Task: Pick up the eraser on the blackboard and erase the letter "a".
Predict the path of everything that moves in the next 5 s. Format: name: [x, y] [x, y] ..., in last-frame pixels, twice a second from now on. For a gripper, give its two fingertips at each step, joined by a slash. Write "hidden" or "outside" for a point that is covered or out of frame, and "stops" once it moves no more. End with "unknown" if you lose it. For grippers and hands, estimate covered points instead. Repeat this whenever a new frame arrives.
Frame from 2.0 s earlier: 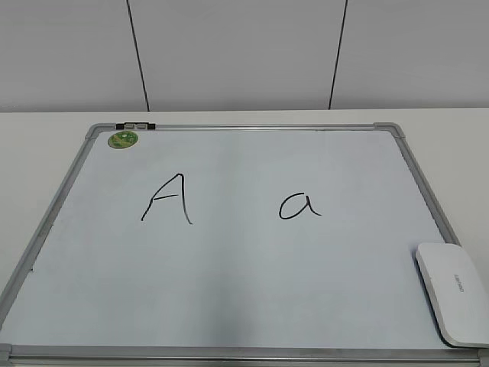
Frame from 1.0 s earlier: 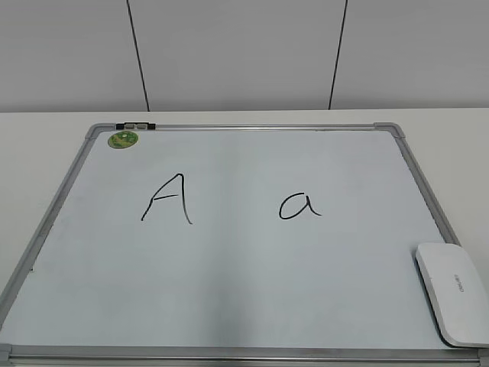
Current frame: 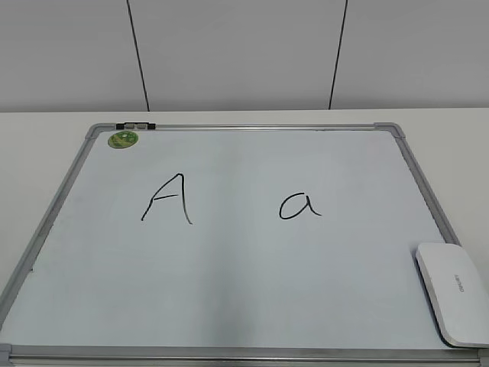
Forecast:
robot's left gripper: outside outside outside outside/[38, 166] [20, 173]/[56, 171] [42, 178]/[70, 174] [52, 183]/[70, 181] [49, 181]/[63, 177] [54, 195]/[67, 192] [58, 194]/[67, 191] [63, 193]/[66, 192]

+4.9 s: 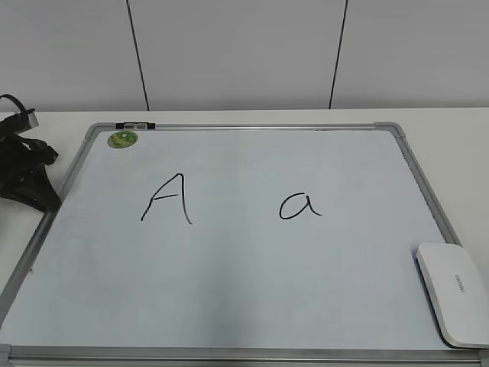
white rectangular eraser: [456, 294] [456, 294] [456, 294] [456, 294] [456, 294] [456, 294] [455, 294] [455, 294] [456, 294] [452, 275] [417, 225]
robot's right gripper: outside outside outside [487, 274]/outside [450, 281]/outside [427, 291]/[479, 290] [429, 294]/[481, 292] [429, 294]/[475, 292] [430, 295]/[471, 293] [433, 284]/[475, 283] [386, 212]/[425, 207]

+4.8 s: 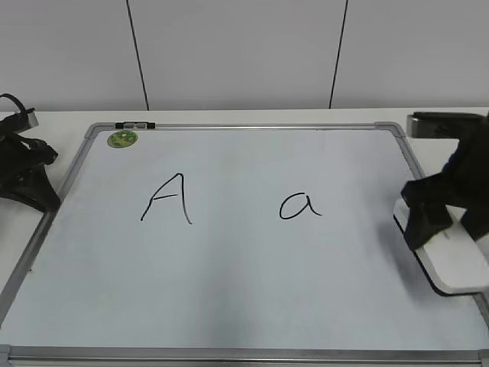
white rectangular eraser: [444, 245] [361, 186] [345, 197] [328, 202] [308, 210] [287, 219] [299, 213] [338, 197] [376, 179] [412, 162] [416, 173]
robot's right gripper: [415, 248]/[456, 245] [337, 185]/[370, 178] [319, 201]/[347, 193] [312, 201]/[340, 190] [262, 222]/[288, 205] [258, 224]/[284, 207] [276, 216]/[303, 199] [321, 200]/[349, 188] [343, 162]/[373, 150] [391, 162]/[426, 156] [396, 196]/[432, 194]

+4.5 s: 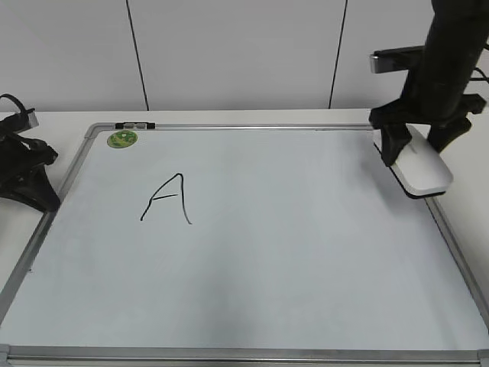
white rectangular eraser: [412, 161] [416, 172] [420, 183] [425, 194] [421, 205] stops
robot's left gripper: [62, 192]/[65, 192] [62, 193]/[65, 192] [62, 193]/[65, 192] [62, 193]/[65, 192] [62, 193]/[65, 192] [62, 193]/[65, 192] [56, 193]/[69, 189] [44, 137]/[70, 129] [8, 42]/[39, 37] outside outside
robot's right gripper: [389, 159]/[423, 154] [396, 197]/[432, 194] [408, 191]/[446, 191] [402, 192]/[438, 192] [400, 203]/[436, 204] [396, 200]/[439, 201] [399, 157]/[440, 156] [404, 132]/[445, 132] [446, 60]/outside outside outside

